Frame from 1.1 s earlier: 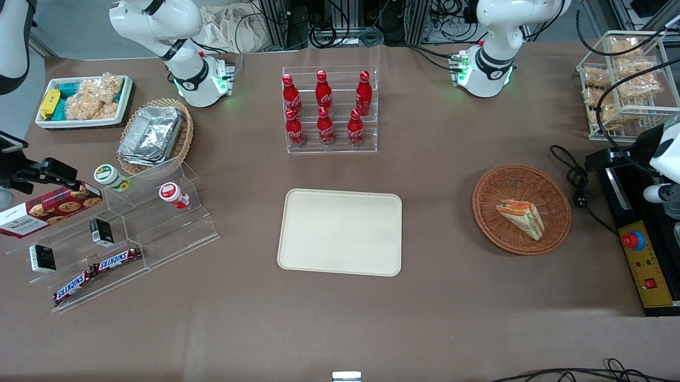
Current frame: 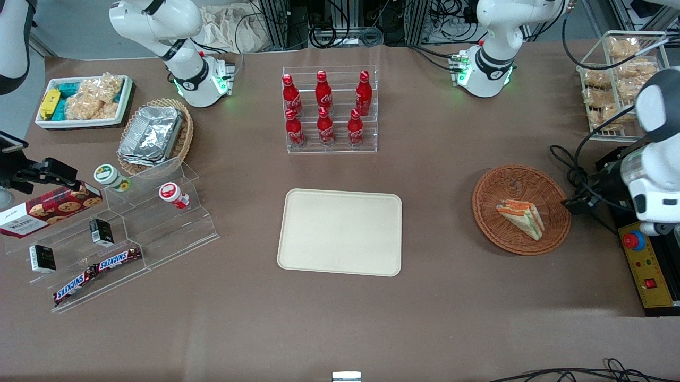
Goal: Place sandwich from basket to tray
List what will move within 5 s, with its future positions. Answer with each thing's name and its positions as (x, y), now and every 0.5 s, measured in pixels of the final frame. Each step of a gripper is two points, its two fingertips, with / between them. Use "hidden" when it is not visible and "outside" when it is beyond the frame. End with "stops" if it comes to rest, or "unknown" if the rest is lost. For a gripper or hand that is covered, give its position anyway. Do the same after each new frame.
wrapped triangular sandwich: (522, 218) (522, 218) (522, 218) (522, 218) (522, 218) (522, 218) (528, 218) (538, 219) (493, 219) (453, 216) hidden
gripper: (571, 211)/(596, 186) (542, 219)/(557, 194) (532, 219)/(542, 193) (527, 223)/(537, 197) (537, 232)/(543, 205) (527, 229)/(534, 202) (528, 228)/(533, 210) (556, 227)/(558, 220) (500, 229)/(505, 224) (408, 221)/(414, 220) (384, 224)/(390, 223)

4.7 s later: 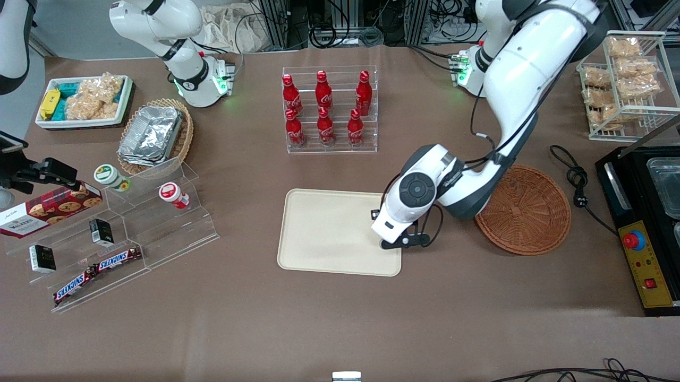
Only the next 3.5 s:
gripper: (388, 222)/(395, 221) (384, 225)/(390, 225) (376, 231)/(399, 226) (407, 241)/(437, 230) (480, 231)/(511, 216) (535, 197)/(570, 186) (543, 192)/(581, 182) (527, 196)/(564, 186)

